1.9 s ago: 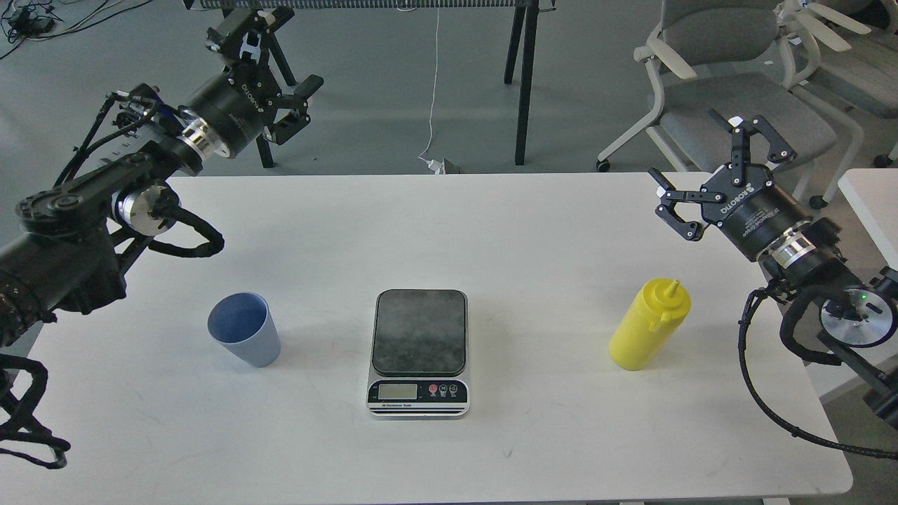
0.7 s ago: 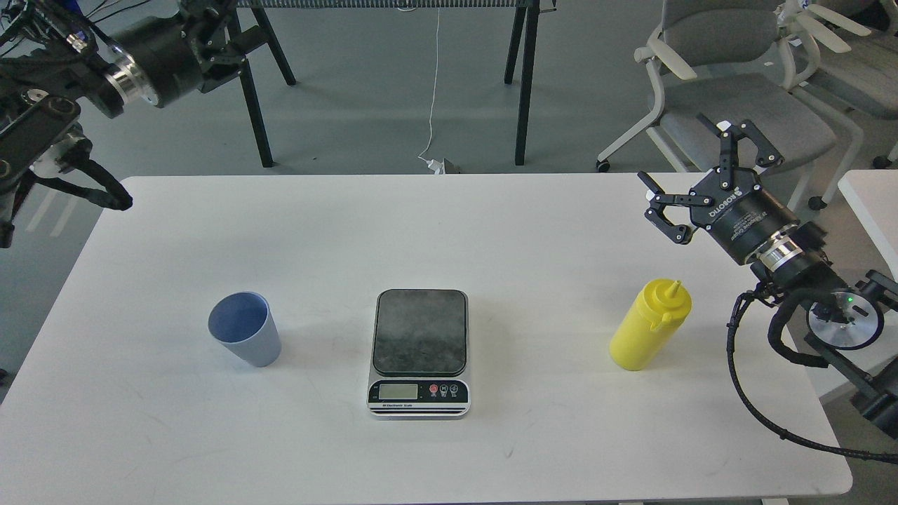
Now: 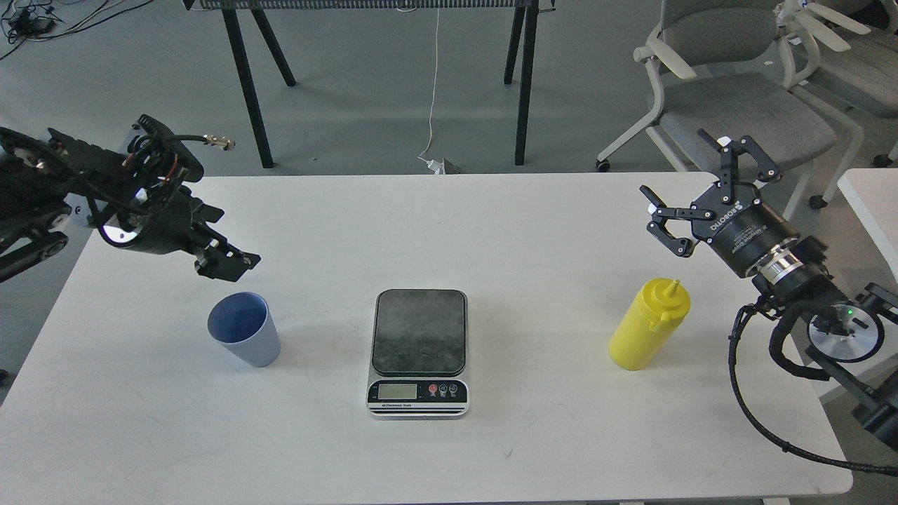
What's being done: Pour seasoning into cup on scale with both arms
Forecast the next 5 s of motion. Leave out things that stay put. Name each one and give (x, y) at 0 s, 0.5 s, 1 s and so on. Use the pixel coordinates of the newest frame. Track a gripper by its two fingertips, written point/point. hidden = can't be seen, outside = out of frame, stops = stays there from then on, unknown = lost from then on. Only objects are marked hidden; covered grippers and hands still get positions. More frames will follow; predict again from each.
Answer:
blue plastic cup: (244, 330) (244, 330) (244, 330) (244, 330) (244, 330) (244, 330) (245, 329) (243, 321) (320, 241) (397, 259) (415, 282)
robot's left gripper: (262, 263)/(229, 219) (223, 308)/(191, 265) (238, 309)/(207, 267) (251, 320)/(221, 280) (252, 327)/(221, 289) (248, 327)/(221, 295) (241, 319)/(233, 308) (237, 313)/(236, 312) (300, 215)/(299, 213) (411, 251)/(410, 249) (409, 279)/(408, 277)
robot's right gripper: (703, 131)/(649, 182) (700, 138)/(647, 188) (700, 143)/(647, 193) (701, 147)/(648, 196) (702, 152)/(649, 201) (703, 155)/(650, 203) (704, 158)/(651, 207) (706, 161)/(653, 209) stops

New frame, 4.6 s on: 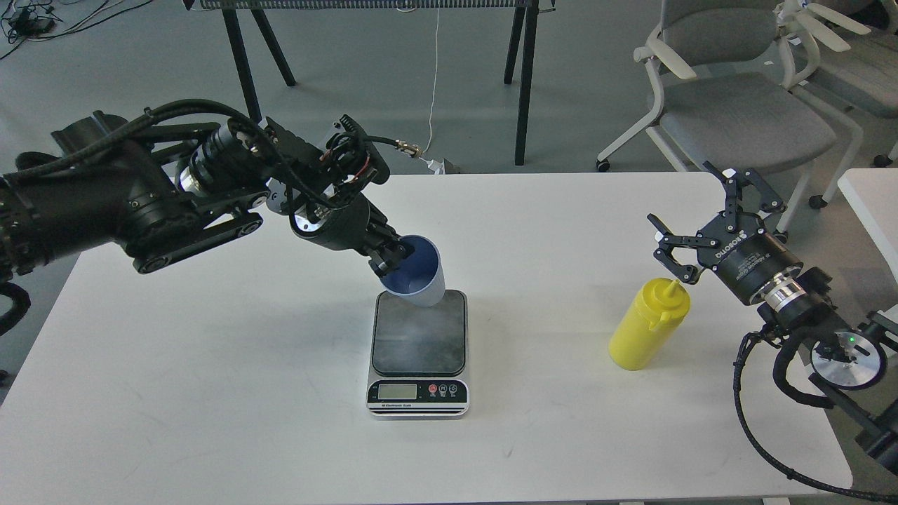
blue plastic cup: (413, 271) (416, 285) (419, 299) stops
robot's left gripper: (409, 258)/(408, 256) (410, 281)/(408, 279) (409, 299)/(405, 289) (429, 308)/(408, 269) (442, 211)/(407, 176) outside/(337, 23) (320, 41)/(293, 77) (328, 62)/(302, 97) (322, 84)/(297, 118) (322, 94)/(296, 128) (320, 104)/(295, 137)
robot's right gripper: (709, 164)/(656, 211) (709, 167)/(657, 214) (709, 170)/(657, 217) (710, 173)/(658, 219) (712, 159)/(658, 207) (851, 61)/(766, 124) (853, 330)/(783, 346) (765, 347)/(705, 369) (709, 346)/(654, 370) (682, 340)/(630, 365) (683, 321)/(630, 346)

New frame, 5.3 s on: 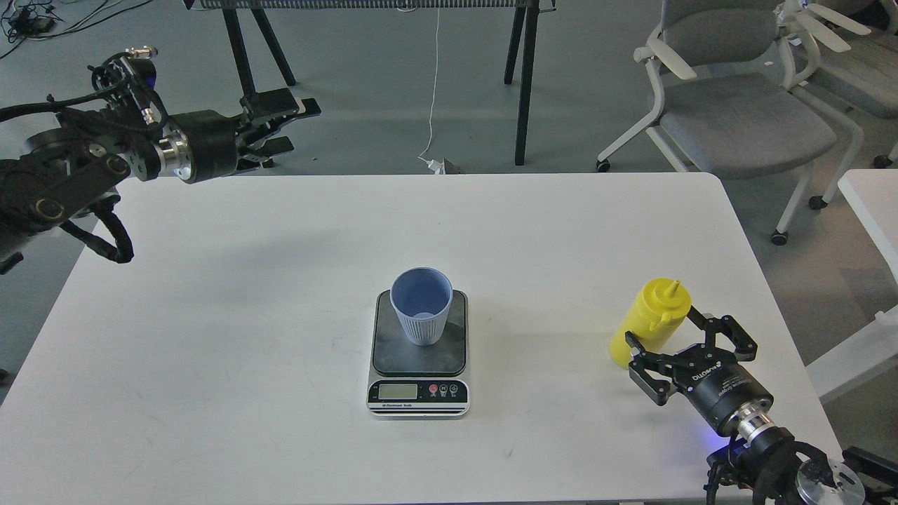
yellow squeeze bottle: (650, 324) (650, 324) (697, 270) (745, 217) (647, 117) (531, 101) (495, 132) (472, 157) (462, 169) (454, 187) (452, 200)
robot's left gripper: (319, 111)/(293, 144) (318, 120)/(292, 153) (318, 124)/(293, 156) (320, 123)/(295, 156) (318, 123)/(293, 156) (317, 125)/(292, 158) (319, 138)/(294, 170) (319, 143)/(294, 175) (318, 146)/(293, 179) stops
robot's right gripper: (688, 307)/(634, 332) (675, 294)/(628, 315) (645, 308)/(642, 309) (749, 189)/(746, 190) (635, 37)/(633, 40) (497, 104)/(498, 107) (482, 143)/(484, 144) (455, 170)/(457, 170) (447, 183)/(450, 184) (438, 196)/(440, 197) (442, 210)/(445, 211)

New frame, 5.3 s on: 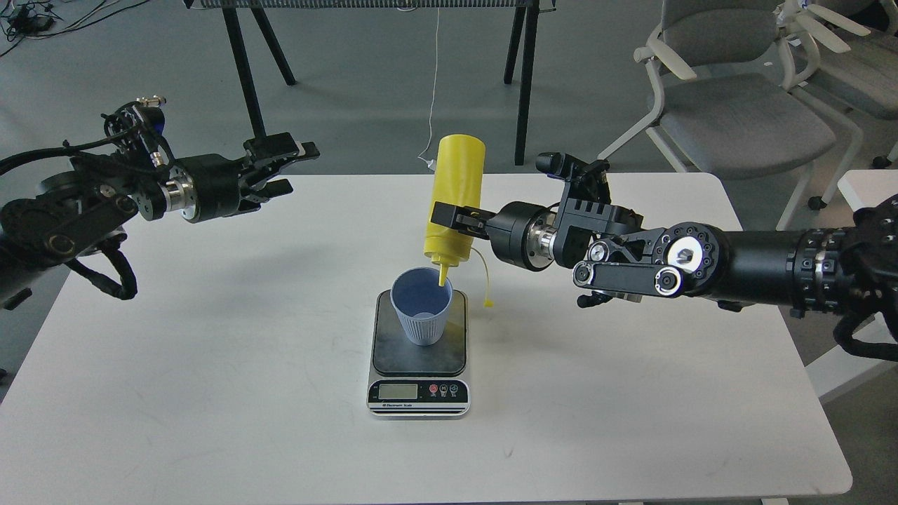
yellow squeeze bottle: (455, 203) (457, 172) (467, 102) hidden (710, 258) (659, 298) (632, 301) (611, 306) (613, 315) stops
robot's right gripper: (442, 212)/(445, 213) (434, 199)/(437, 201) (496, 5)/(496, 10) (776, 15)/(772, 17) (719, 268)/(716, 269) (656, 278)/(653, 279) (614, 281)/(609, 283) (633, 282)/(591, 302) (643, 295)/(592, 319) (666, 326)/(614, 353) (790, 337)/(731, 370)

